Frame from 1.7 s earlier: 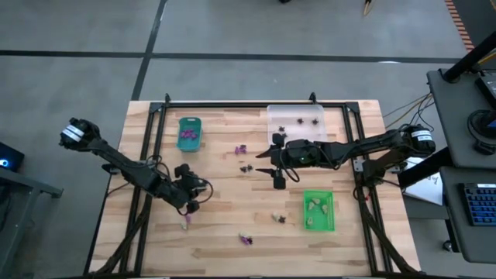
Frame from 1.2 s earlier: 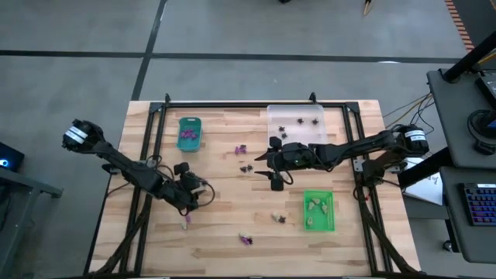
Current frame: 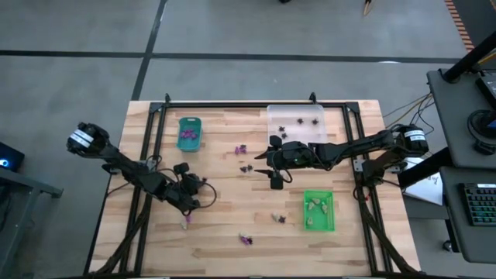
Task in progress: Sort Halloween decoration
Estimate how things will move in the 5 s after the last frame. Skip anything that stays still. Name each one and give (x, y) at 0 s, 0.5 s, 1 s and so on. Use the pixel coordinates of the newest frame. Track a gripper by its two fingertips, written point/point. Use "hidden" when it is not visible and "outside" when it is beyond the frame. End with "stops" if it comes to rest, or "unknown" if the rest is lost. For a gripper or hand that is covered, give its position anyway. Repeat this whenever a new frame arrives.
black toy spider: (204, 181) hidden hidden hidden hidden hidden (227, 188) (228, 189) (229, 189) (230, 186) (237, 177)
robot's left gripper: (203, 183)/(203, 183) (209, 186)/(209, 186) (207, 188)/(208, 190) (205, 184)/(207, 191) (206, 187)/(207, 189) (219, 190)/(219, 190) (226, 190)/(226, 190) (228, 190)/(228, 190) (228, 190)/(228, 190) (227, 187)/(228, 193) (219, 185)/(222, 193)
robot's right gripper: (254, 169)/(255, 159) (254, 169)/(255, 159) (254, 169)/(255, 159) (254, 169)/(255, 159) (254, 169)/(255, 159) (248, 181)/(246, 170) (233, 191)/(230, 181) (230, 194)/(226, 184) (227, 190)/(227, 189) (228, 188)/(228, 187) (240, 177)/(240, 177)

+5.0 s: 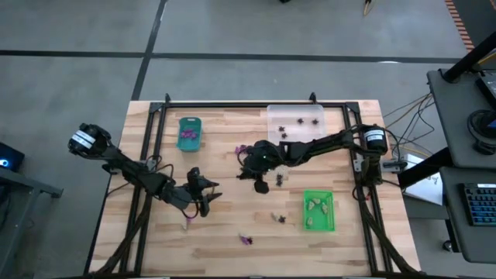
black toy spider: (237, 177) hidden hidden hidden hidden hidden hidden hidden (273, 131) stops
robot's left gripper: (219, 185)/(222, 193) (218, 185)/(221, 193) (218, 184)/(221, 192) (221, 184)/(223, 192) (223, 183)/(226, 192) (221, 186)/(224, 195) (223, 181)/(226, 189) (230, 174)/(233, 183) (238, 172)/(241, 181) (244, 175)/(247, 184) (246, 174)/(249, 183)
robot's right gripper: (240, 177)/(240, 177) (258, 138)/(258, 138) (278, 127)/(278, 126) (274, 125)/(277, 120) (265, 135)/(268, 130) (260, 148)/(261, 142) (257, 159)/(257, 153) (266, 169)/(265, 164) (278, 164)/(277, 158) (282, 164)/(281, 158) (280, 160)/(280, 154)

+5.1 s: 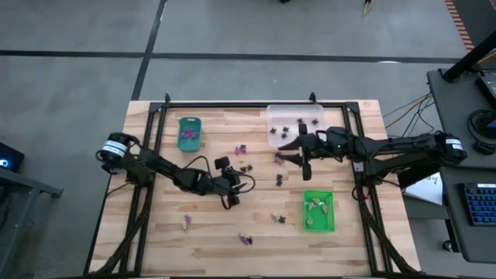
robot's left gripper: (244, 173)/(246, 182) (239, 168)/(241, 177) (241, 148)/(245, 156) (246, 148)/(250, 156) (235, 156)/(238, 164) (226, 158)/(229, 166) (217, 154)/(221, 162) (206, 145)/(211, 152) (205, 144)/(210, 151) (207, 143)/(212, 150) (209, 142)/(214, 150)
robot's right gripper: (278, 156)/(278, 150) (269, 156)/(269, 150) (268, 120)/(270, 115) (275, 136)/(278, 132) (271, 142)/(272, 137) (258, 140)/(259, 135) (244, 143)/(245, 137) (243, 149)/(244, 145) (243, 153)/(244, 147) stops

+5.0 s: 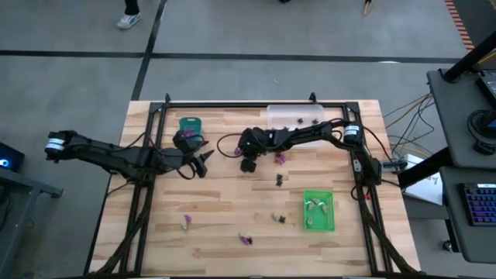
purple toy bat: hidden (240, 148) (236, 160) (233, 168) (231, 165) (221, 150) hidden hidden hidden hidden hidden
robot's left gripper: (209, 142)/(214, 150) (211, 144)/(216, 151) (226, 160)/(228, 169) (234, 166)/(234, 173) (233, 168)/(233, 168) (219, 150)/(219, 150) (194, 132)/(194, 132) (186, 129)/(188, 130) (185, 128)/(190, 130) (198, 130)/(202, 133) (220, 139)/(223, 145)
robot's right gripper: (244, 152)/(244, 151) (242, 152)/(242, 152) (238, 168)/(238, 168) (236, 169)/(236, 169) (236, 169)/(236, 168) (237, 152)/(239, 147) (237, 151)/(239, 145) (242, 157)/(243, 151) (252, 170)/(254, 164) (266, 179)/(270, 172) (278, 185)/(282, 178)

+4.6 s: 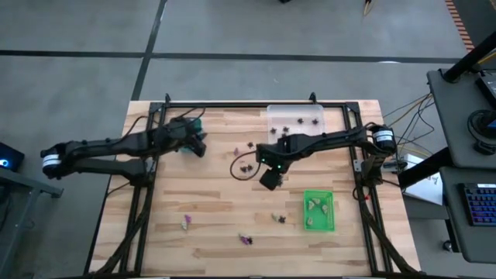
robot's left gripper: (202, 130)/(206, 133) (224, 142)/(226, 148) (228, 144)/(230, 150) stops
robot's right gripper: (270, 177)/(274, 171) (280, 188)/(282, 180) (278, 190)/(278, 182) (280, 188)/(280, 181) (279, 185)/(279, 183) (275, 184)/(275, 184) (274, 186)/(274, 186) (275, 193)/(273, 185) (275, 191)/(275, 188) stops

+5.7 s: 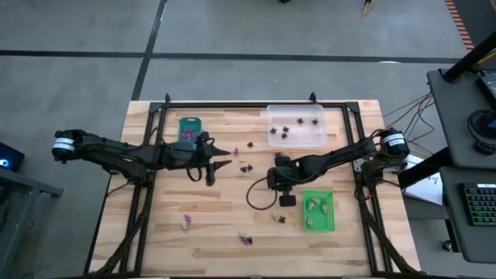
robot's left gripper: (230, 154)/(232, 160) (243, 162)/(244, 166) stops
robot's right gripper: (276, 186)/(276, 186) (273, 186)/(273, 186) (273, 190)/(272, 183) (274, 189)/(272, 181) (273, 188)/(272, 184) (289, 179)/(289, 179) (294, 182)/(295, 182) (300, 184)/(300, 184) (300, 185)/(300, 185) (294, 186)/(294, 186) (273, 184)/(273, 184)

